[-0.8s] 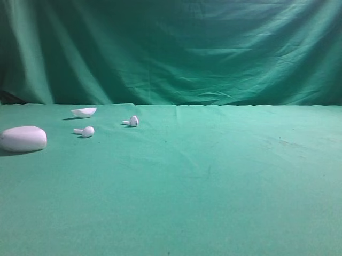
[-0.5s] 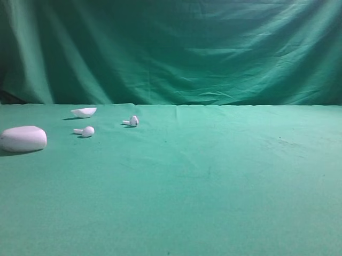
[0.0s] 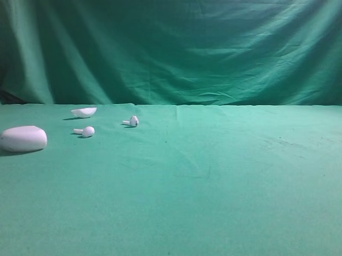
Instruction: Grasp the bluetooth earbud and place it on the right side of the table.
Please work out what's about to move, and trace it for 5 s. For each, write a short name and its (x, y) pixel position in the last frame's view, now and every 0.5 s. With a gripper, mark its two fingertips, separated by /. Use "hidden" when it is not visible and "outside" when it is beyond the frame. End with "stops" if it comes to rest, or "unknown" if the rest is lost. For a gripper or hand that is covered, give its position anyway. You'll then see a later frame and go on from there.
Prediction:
white bluetooth earbud: (132, 122) (132, 122) (132, 122) (132, 122) (132, 122) (132, 122) (134, 121) (139, 113) hidden (330, 40) (336, 111)
black robot gripper: outside outside outside outside (174, 57)/(187, 58) (124, 109)/(147, 108) (122, 124)/(141, 122) (132, 116)/(140, 115) outside (326, 38)/(332, 41) (333, 110)/(339, 110)

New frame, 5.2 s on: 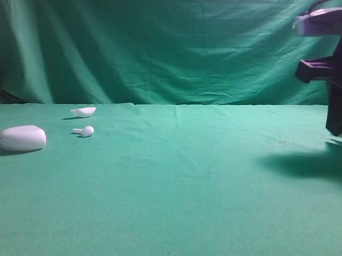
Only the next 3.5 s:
black robot gripper: (336, 135)/(341, 135) (317, 137)/(341, 136) outside outside outside outside outside outside

